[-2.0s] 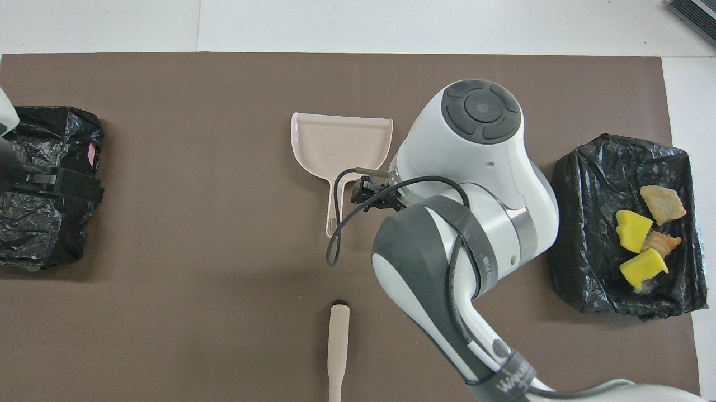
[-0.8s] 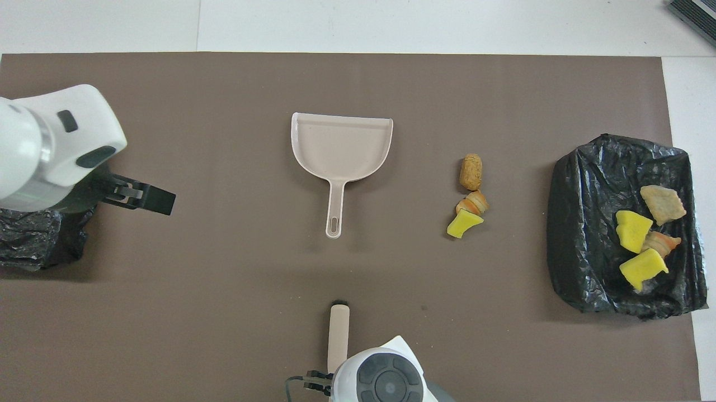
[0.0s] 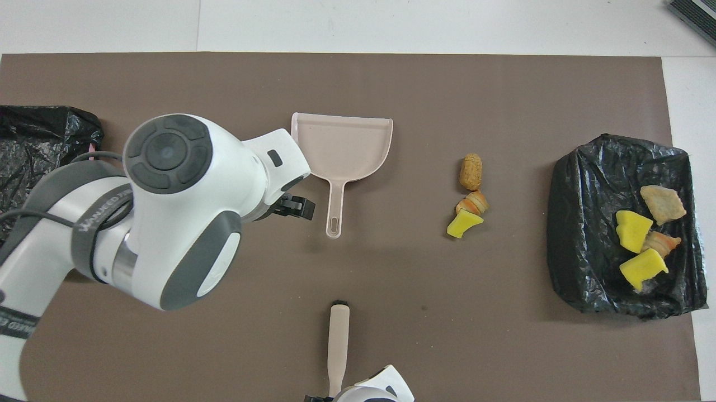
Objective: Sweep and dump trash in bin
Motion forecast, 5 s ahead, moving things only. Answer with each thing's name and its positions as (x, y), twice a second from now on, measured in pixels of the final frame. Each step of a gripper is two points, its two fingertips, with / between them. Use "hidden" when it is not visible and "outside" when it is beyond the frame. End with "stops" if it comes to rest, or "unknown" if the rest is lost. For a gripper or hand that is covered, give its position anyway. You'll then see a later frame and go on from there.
beige dustpan: (341, 156) (341, 156) (341, 156) (341, 156) (342, 156) (340, 157) (332, 172) (333, 191) (330, 216) (329, 231) (329, 232)
beige hand brush: (337, 360) (337, 360) (337, 360) (337, 360) (343, 361) (347, 354) (384, 340) (440, 325) (498, 294) (533, 270) (533, 258)
robot's left gripper: (317, 208)/(271, 197) (347, 200)/(304, 195) (352, 197)/(310, 193) (349, 194)/(316, 190) (341, 195)/(328, 193) (330, 196)/(317, 192) (300, 204)/(290, 194) (294, 209)/(289, 196) (282, 230)/(279, 217) (277, 252)/(274, 233) (276, 254)/(273, 232)
robot's right gripper: outside outside outside outside/(318, 400) (342, 401)/(330, 399) (344, 389)/(332, 385) (381, 372)/(369, 369) (440, 353)/(427, 350) (507, 315)/(493, 314) (545, 289)/(531, 290) (539, 272)/(526, 274)

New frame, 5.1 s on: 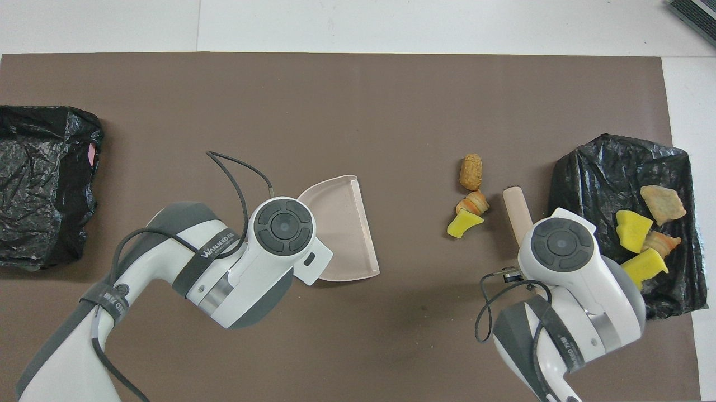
beige dustpan: (329, 232) (329, 233) (325, 238) (322, 240) (322, 241) (322, 241) (320, 247) (324, 257) (324, 260) (320, 266) (319, 267)
beige hand brush: (533, 256) (483, 264) (449, 271) (421, 278) (409, 278) (433, 260) (511, 200) (500, 200) (493, 203) (447, 237) (392, 281)
brown nugget: (471, 172) (471, 172) (471, 172) (471, 172) (471, 172) (471, 172) (471, 172) (465, 175) (461, 177) (416, 208) (361, 249)
orange striped croissant piece: (472, 204) (444, 209) (413, 219) (389, 225) (385, 222) (387, 226) (387, 227) (387, 227) (387, 227) (376, 231) (341, 246)
yellow sponge piece: (464, 223) (449, 233) (418, 242) (389, 251) (374, 253) (378, 258) (379, 259) (379, 259) (379, 259) (376, 262) (362, 274)
robot's left gripper: (276, 254)/(273, 232) (276, 253)/(274, 237) (270, 256)/(268, 242) (267, 259)/(265, 245) (267, 259)/(265, 245) (267, 259)/(265, 245) (264, 268)/(261, 254) (272, 281)/(268, 267) (267, 288)/(263, 274) stops
robot's right gripper: (534, 273)/(522, 275) (494, 281)/(482, 283) (452, 292)/(440, 294) (414, 305)/(403, 306) (415, 302)/(404, 303) (486, 247)/(474, 251) (536, 202)/(524, 207) (508, 214)/(497, 218) (463, 248)/(453, 251) (433, 287)/(423, 290) (392, 304)/(382, 306)

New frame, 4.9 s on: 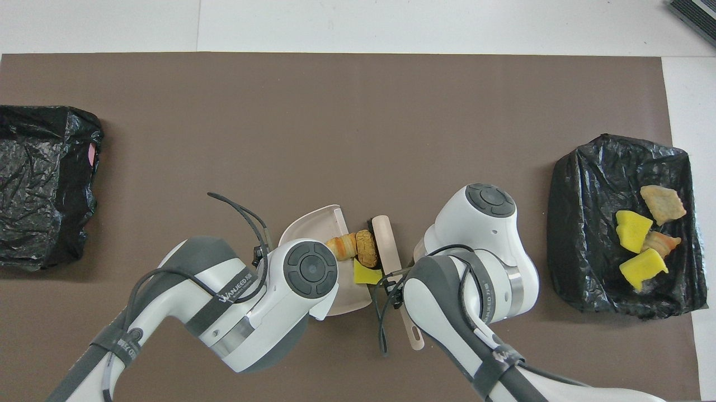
beige dustpan: (320, 267) (317, 265) (312, 261) (303, 253) (190, 220) (124, 203) (28, 186) (7, 181) (2, 164) hidden hidden
beige hand brush: (397, 280) (365, 286) (371, 276) (381, 274) (382, 306) (377, 322) (371, 336) stops
brown nugget: (366, 248) (333, 252) (332, 253) (323, 248) (216, 213) (152, 196) (45, 181) (13, 178) (0, 157) hidden (32, 194)
orange striped croissant piece: (341, 246) hidden (312, 247) (300, 240) (189, 200) (123, 186) (18, 172) hidden hidden hidden (3, 169)
yellow sponge piece: (367, 272) (335, 280) (325, 278) (314, 271) (201, 241) (142, 227) (39, 214) (9, 213) hidden hidden hidden
robot's left gripper: (266, 289)/(262, 275) (261, 285)/(258, 271) (257, 272)/(257, 257) (221, 245)/(222, 230) (117, 220)/(120, 203) (23, 212)/(22, 194) outside outside outside outside outside
robot's right gripper: (402, 302)/(392, 305) (369, 310)/(359, 312) (376, 301)/(364, 302) (396, 298)/(383, 298) (390, 332)/(377, 331) (386, 359)/(373, 359) (379, 365)/(367, 365) (378, 365)/(366, 366) (380, 367)/(367, 367) (387, 352)/(346, 353) (409, 288)/(366, 286)

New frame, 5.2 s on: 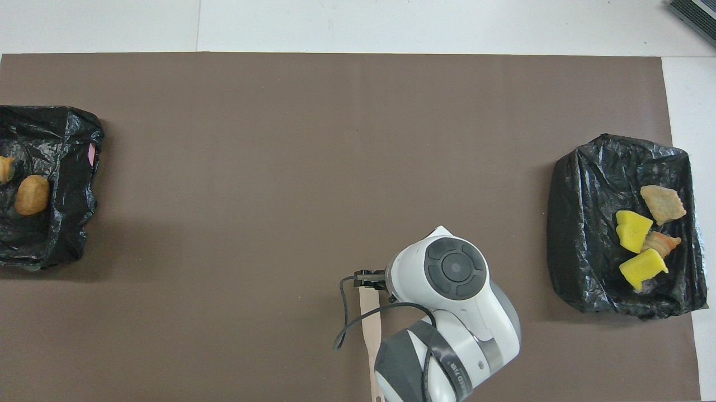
beige dustpan: hidden hidden hidden (41, 147) (143, 147) (215, 154) (293, 158) (338, 157) (358, 165) stops
robot's left gripper: outside outside outside outside (71, 167)/(64, 152) (194, 192)/(183, 182) (284, 200)/(271, 195) (342, 195)/(328, 193) (367, 208)/(353, 208) (377, 207)/(354, 208) (374, 197)/(330, 196)
robot's right gripper: (429, 261)/(386, 257) (482, 219)/(437, 214) (530, 190)/(479, 180) (579, 187)/(522, 172) (627, 177)/(563, 160) (700, 193)/(630, 180) outside/(659, 203) (714, 217)/(649, 209) (713, 208)/(650, 202) stops

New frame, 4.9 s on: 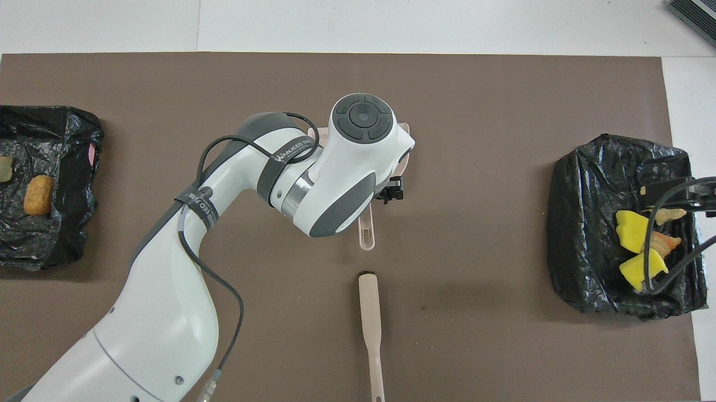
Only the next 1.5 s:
robot's left gripper: (383, 198)/(340, 198) (307, 203)/(261, 201) (249, 201)/(199, 199) (154, 205)/(96, 197)

